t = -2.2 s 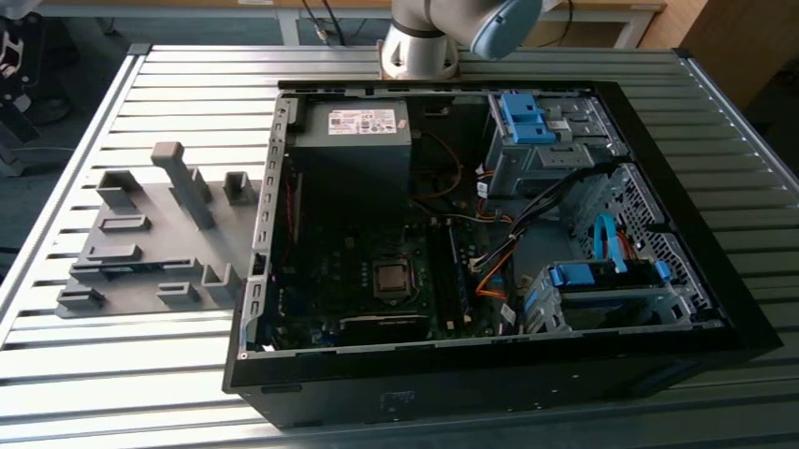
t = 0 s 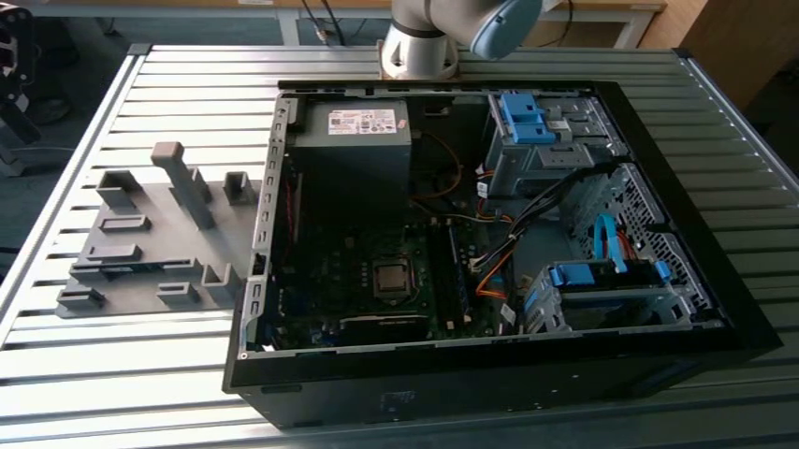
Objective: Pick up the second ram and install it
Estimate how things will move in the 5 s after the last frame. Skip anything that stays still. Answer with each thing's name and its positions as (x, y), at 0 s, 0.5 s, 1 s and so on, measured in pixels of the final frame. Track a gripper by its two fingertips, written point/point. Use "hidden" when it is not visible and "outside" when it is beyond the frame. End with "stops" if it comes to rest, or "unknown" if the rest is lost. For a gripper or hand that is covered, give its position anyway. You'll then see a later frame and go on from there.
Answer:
gripper: (32, 150)/(31, 150) (32, 151)/(32, 151) (32, 152)/(32, 152) (33, 153)/(32, 153) (33, 154)/(33, 155) (33, 154)/(33, 155) (33, 155)/(33, 155) (38, 151)/(31, 162) (41, 154)/(35, 166) (46, 156)/(40, 167) (50, 159)/(45, 170)

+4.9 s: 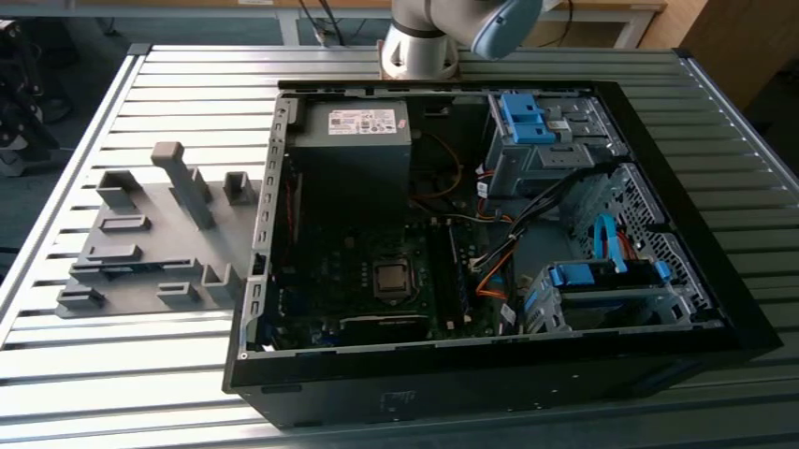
gripper: (50, 157)/(44, 169) (51, 163)/(46, 174) (52, 169)/(48, 180) (56, 175)/(52, 186) (62, 180)/(57, 191) (67, 186)/(63, 197) (72, 191)/(67, 202) (74, 192)/(69, 203) (78, 197)/(74, 208) stops

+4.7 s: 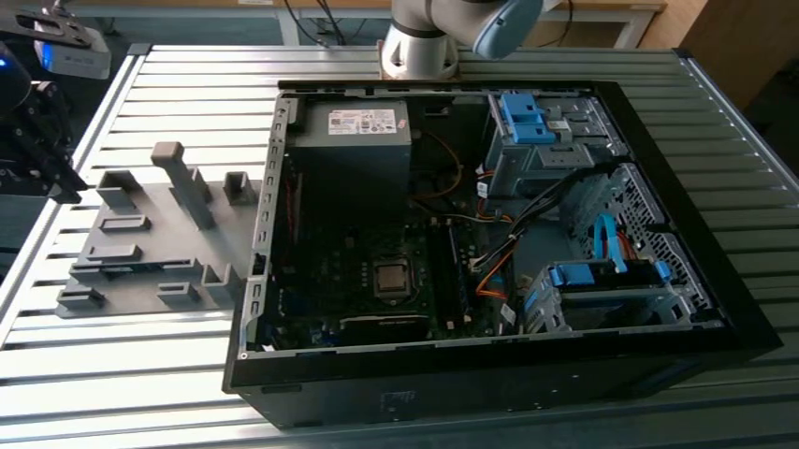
gripper: (80, 199)/(75, 210) (81, 200)/(76, 211) (82, 201)/(77, 212) (83, 202)/(79, 213) (85, 208)/(81, 219) (89, 213)/(85, 224) (91, 216)/(87, 227) (92, 219)/(88, 230) (93, 222)/(89, 233) (97, 226)/(93, 237) (100, 231)/(96, 242)

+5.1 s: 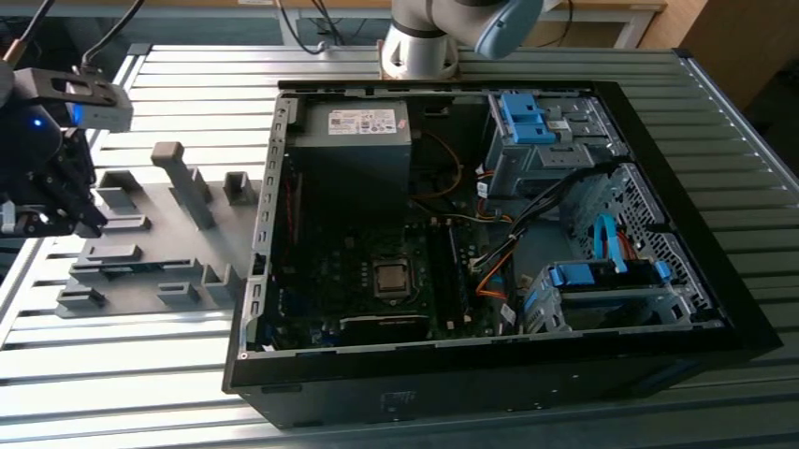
gripper: (101, 232)/(97, 243) (103, 237)/(99, 247) (107, 241)/(103, 251) (109, 244)/(105, 255) (112, 249)/(109, 259) (115, 252)/(111, 262) (118, 255)/(114, 265) (120, 258)/(117, 268) (122, 260)/(119, 270) stops

